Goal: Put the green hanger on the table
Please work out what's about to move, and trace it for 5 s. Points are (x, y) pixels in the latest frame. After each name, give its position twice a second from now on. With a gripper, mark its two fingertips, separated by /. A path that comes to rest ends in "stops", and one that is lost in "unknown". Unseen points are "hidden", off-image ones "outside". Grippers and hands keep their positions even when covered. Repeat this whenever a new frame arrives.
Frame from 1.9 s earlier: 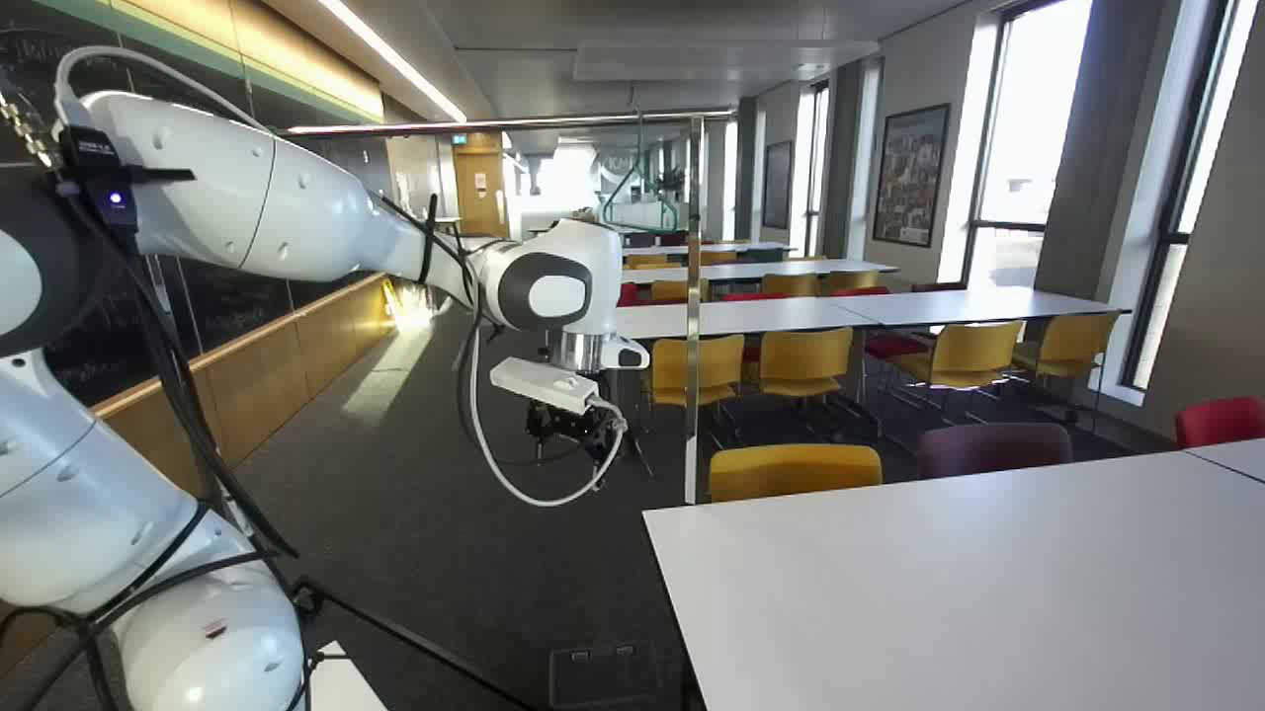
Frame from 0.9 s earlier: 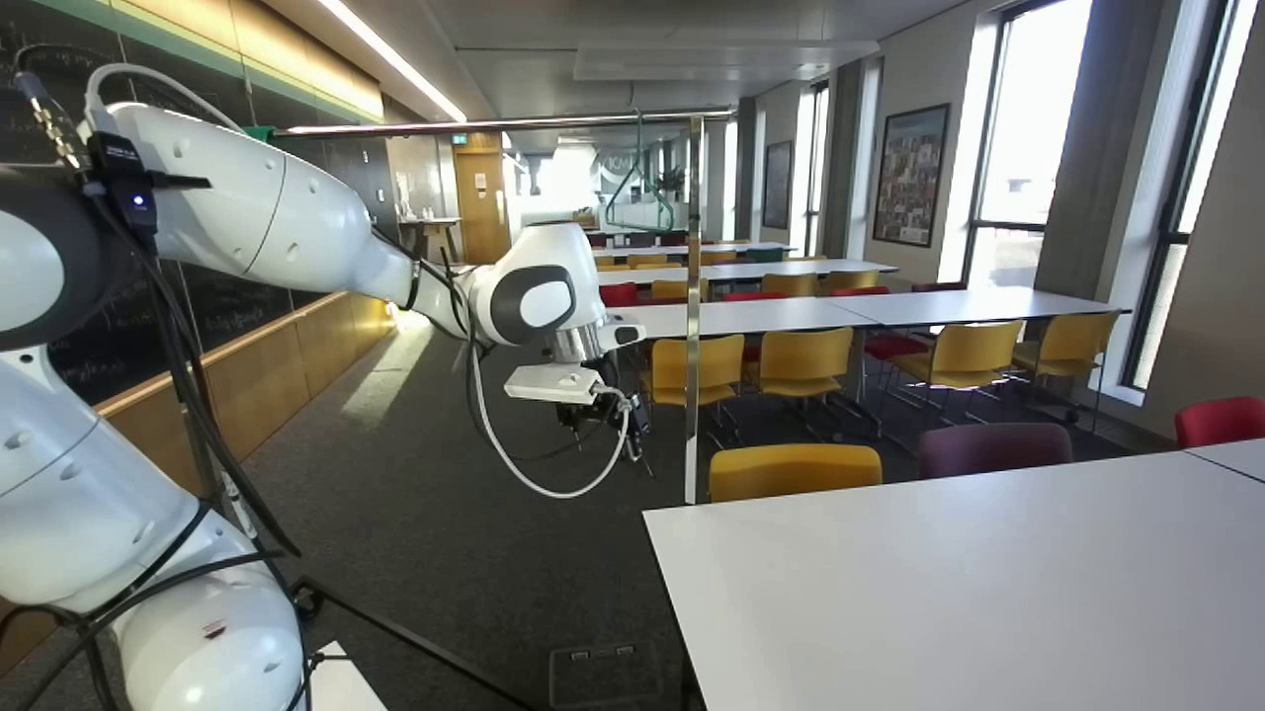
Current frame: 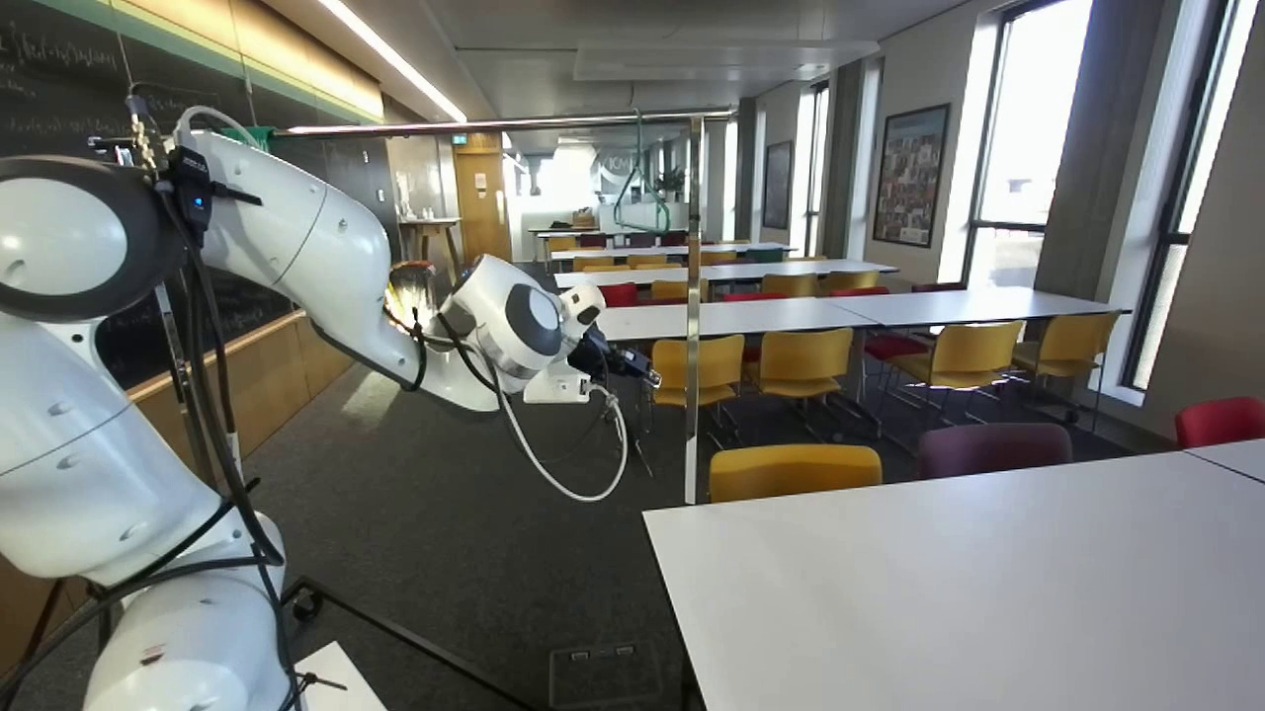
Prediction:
gripper: (657, 381)/(621, 383) (658, 344)/(625, 352) (660, 340)/(626, 347) (648, 325)/(617, 315) (627, 295)/(597, 271) (610, 246)/(583, 213) (598, 224)/(573, 189) (601, 225)/(577, 189) (659, 200)/(638, 157) (669, 137)/(637, 99) (610, 149)/(582, 110)

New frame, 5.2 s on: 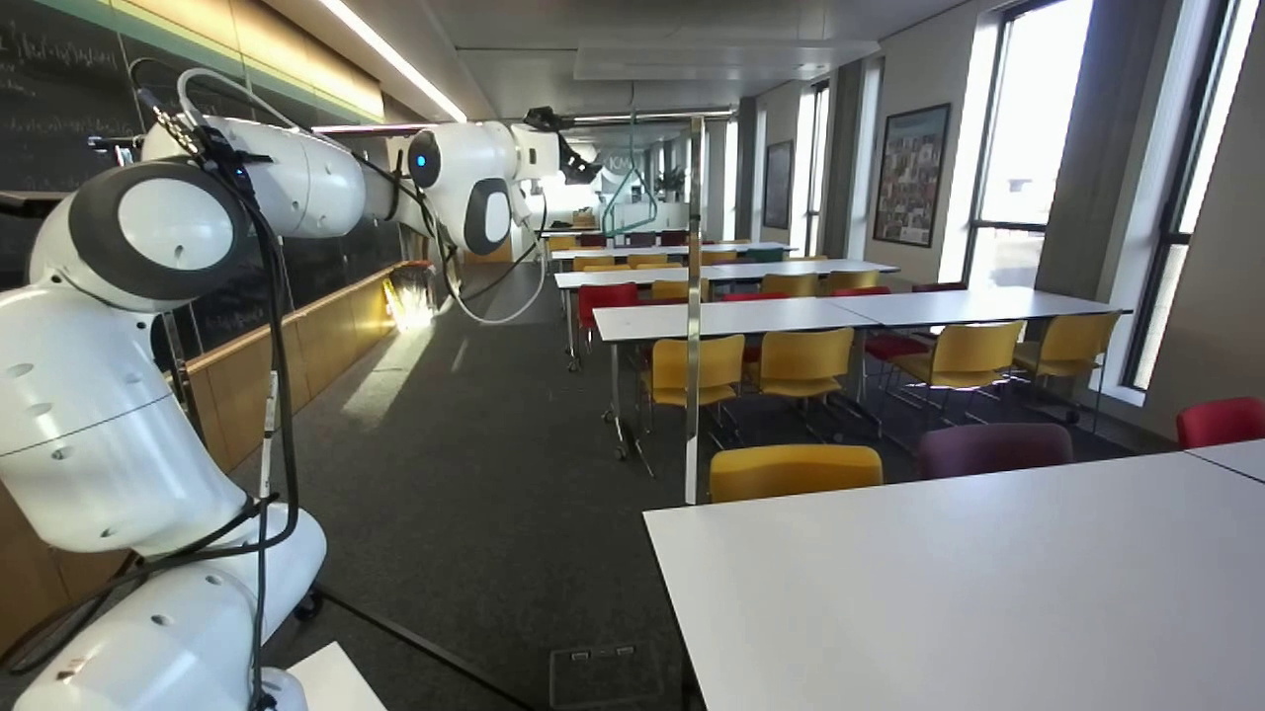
gripper: (601, 162)/(574, 123) (604, 181)/(577, 147) (606, 182)/(571, 165) (636, 172)/(596, 173) (642, 171)/(603, 190) (644, 161)/(600, 169) (625, 202)/(583, 191) (636, 209)/(598, 186) (642, 236)/(618, 198) (625, 235)/(610, 192) (644, 212)/(633, 165)

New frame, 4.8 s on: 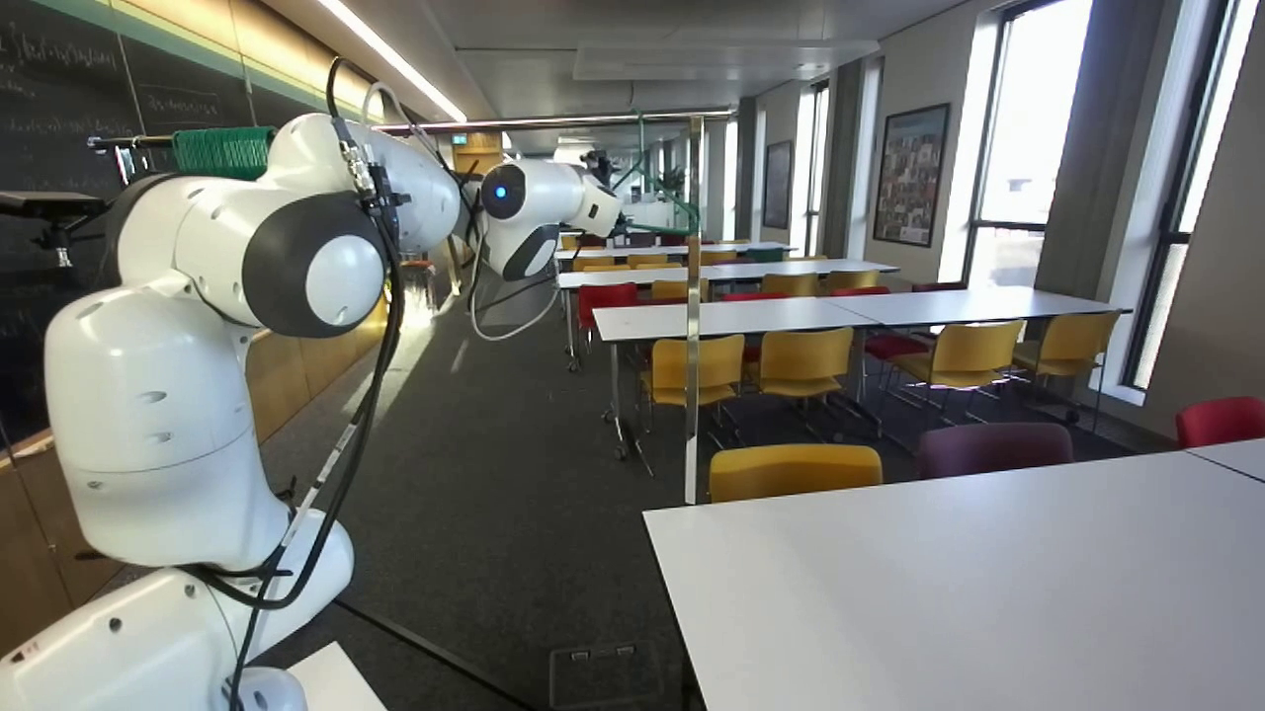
green plastic hanger: (640, 194) (640, 194) (640, 194) (639, 194) (638, 194) (640, 194) (647, 194) (639, 193) (626, 192) (615, 194) (618, 208)
gripper: (633, 216)/(620, 171) (660, 208)/(650, 160) (669, 190)/(661, 155) (657, 178)/(652, 148) (622, 190)/(617, 142) (650, 197)/(647, 148) (690, 220)/(687, 171) (685, 220)/(680, 174) (677, 214)/(672, 180) (673, 201)/(671, 192) (624, 126)/(624, 126)

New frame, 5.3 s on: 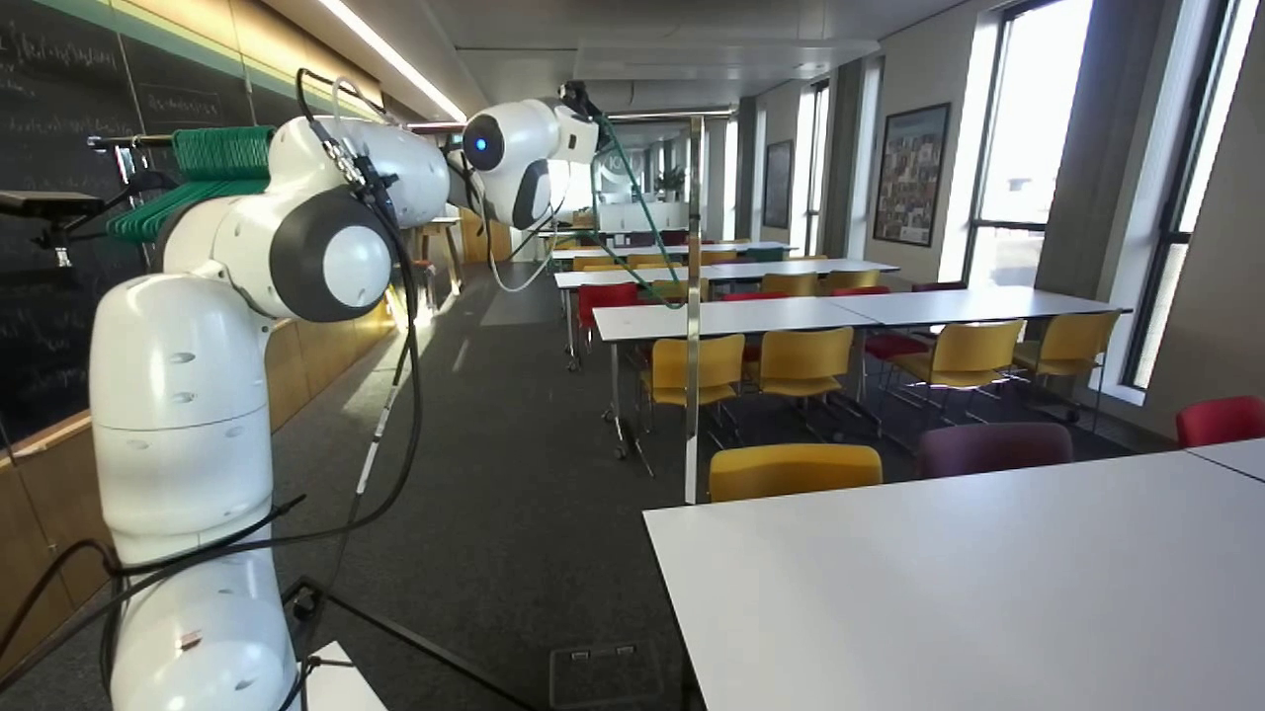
green plastic hanger: (621, 217) (604, 234) (636, 200) (756, 233) (883, 326) (905, 431) (886, 500) (845, 522) (832, 560) (854, 607) (850, 594)
gripper: (604, 112)/(604, 112) (600, 107)/(600, 107) (613, 60)/(613, 60) (728, 76)/(728, 76) (820, 175)/(820, 175) (860, 273)/(860, 273) (862, 353)/(862, 353) (854, 376)/(854, 376) (834, 417)/(834, 417) (843, 461)/(843, 461) (800, 470)/(800, 470)

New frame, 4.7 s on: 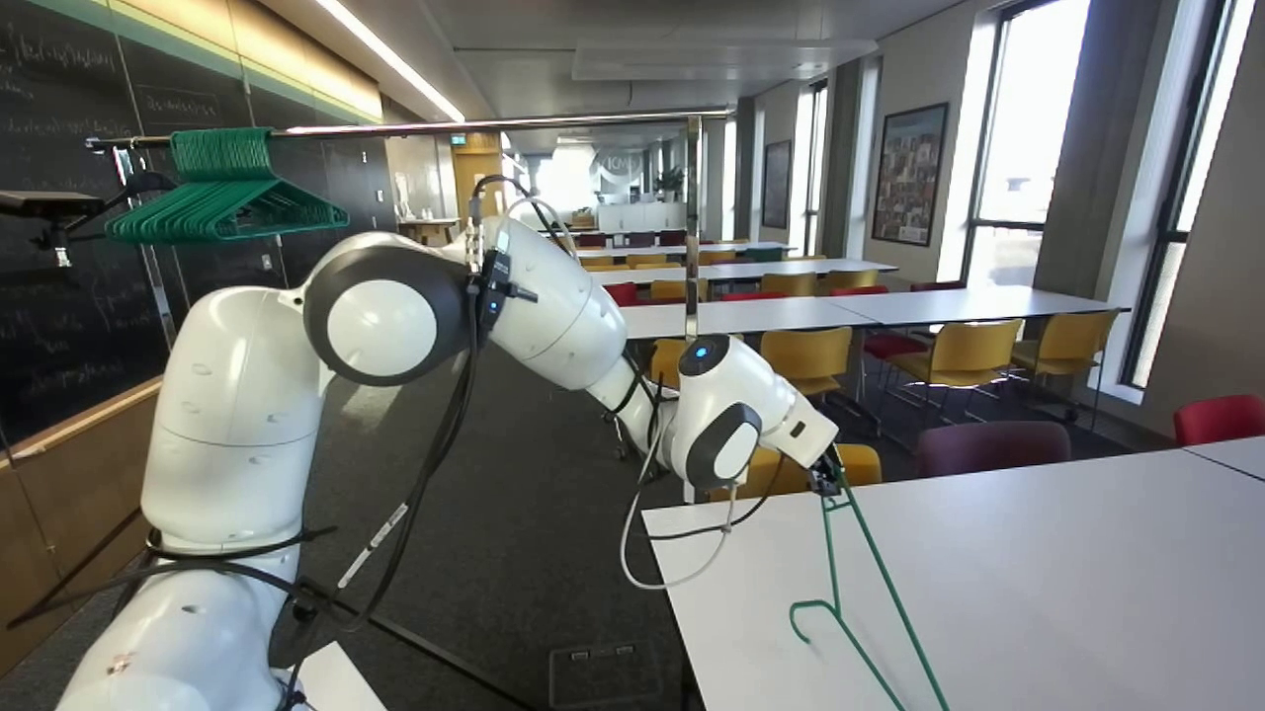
green plastic hanger: (866, 620) (842, 581) (810, 557) (803, 552) (809, 556) (806, 555) (806, 555) (808, 559) (834, 591) (845, 608) (852, 634)
gripper: (843, 471)/(843, 471) (768, 475)/(768, 475) (734, 484)/(734, 484) (766, 492)/(766, 492) (764, 498)/(764, 498) (751, 493)/(751, 493) (752, 493)/(752, 493) (747, 503)/(747, 503) (750, 583)/(750, 583) (745, 613)/(745, 612) (748, 627)/(729, 613)

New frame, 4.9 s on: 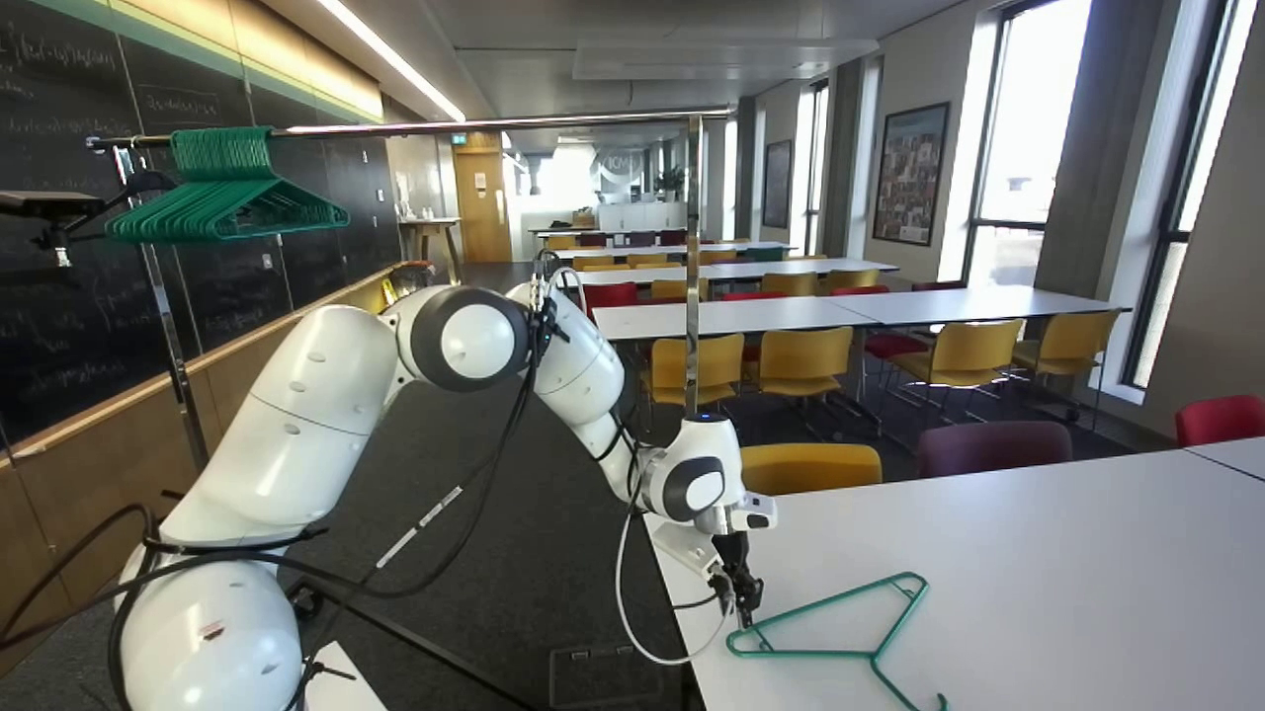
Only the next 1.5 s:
gripper: (747, 626)/(730, 614) (761, 619)/(726, 595) (759, 544)/(730, 514) (720, 509)/(691, 479)

